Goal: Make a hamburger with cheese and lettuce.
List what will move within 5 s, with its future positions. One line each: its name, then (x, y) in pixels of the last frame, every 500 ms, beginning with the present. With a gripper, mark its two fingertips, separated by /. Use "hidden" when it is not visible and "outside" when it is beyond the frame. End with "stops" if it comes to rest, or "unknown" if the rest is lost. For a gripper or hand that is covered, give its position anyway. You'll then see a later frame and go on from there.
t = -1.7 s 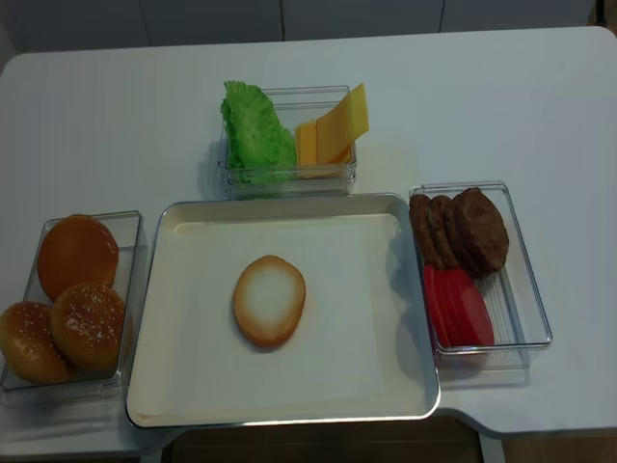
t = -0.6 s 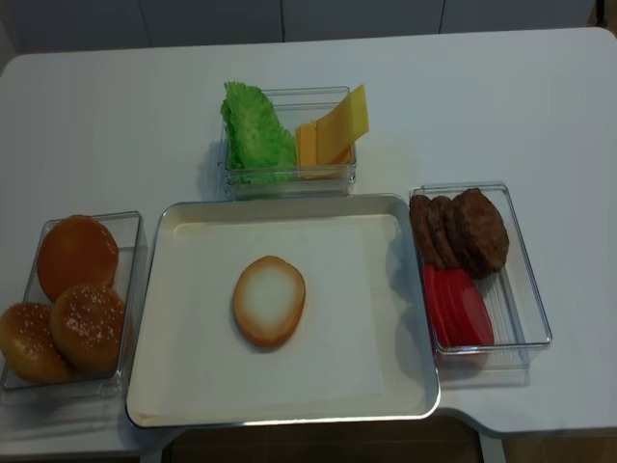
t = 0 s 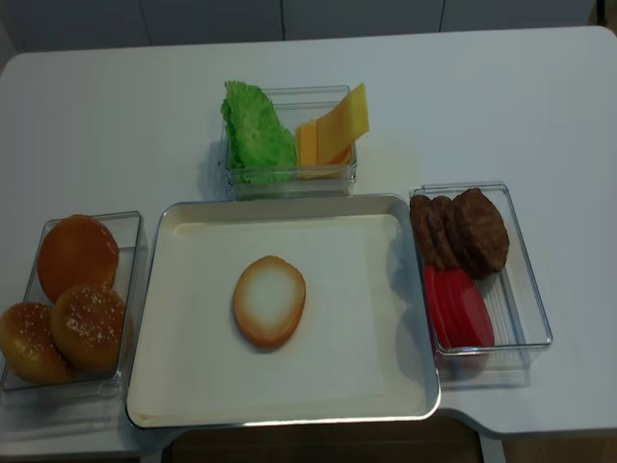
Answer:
green lettuce leaf: (255, 130) (255, 130) (255, 130) (255, 130) (255, 130) (255, 130) (255, 130) (253, 130) (250, 129) (247, 125) (245, 114)
black robot gripper: outside outside outside (416, 28)/(444, 44) (272, 63)/(297, 74) (249, 82)/(271, 97) (225, 101)/(246, 119) (224, 106)/(236, 117) (229, 102)/(233, 106) (229, 91)/(234, 94) (232, 72)/(237, 74)

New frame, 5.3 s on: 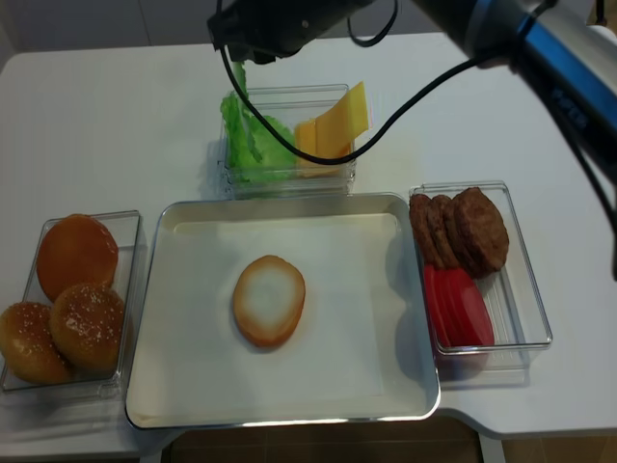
green lettuce leaf: (246, 104) (275, 101) (319, 133) (345, 248) (335, 244) (316, 244) (298, 263) (292, 262) (283, 273) (281, 282) (279, 285)
black robot gripper: (234, 56)/(240, 58) (265, 50)/(272, 51) (307, 85)/(314, 85) (336, 201)/(344, 201) (325, 205)/(332, 206) (308, 210)/(314, 211) (288, 231)/(295, 232) (279, 231)/(286, 232) (263, 245)/(269, 247) (258, 258)/(264, 260) (260, 259)/(269, 265)

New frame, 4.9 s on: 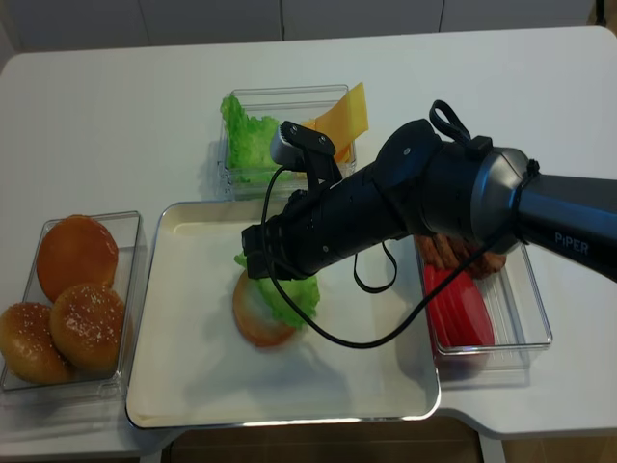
black robot gripper: (255, 261)/(263, 266) (274, 252)/(286, 262) (292, 243)/(309, 258) (310, 234)/(333, 254) (457, 182)/(473, 212) (578, 140)/(590, 176) outside outside outside outside outside

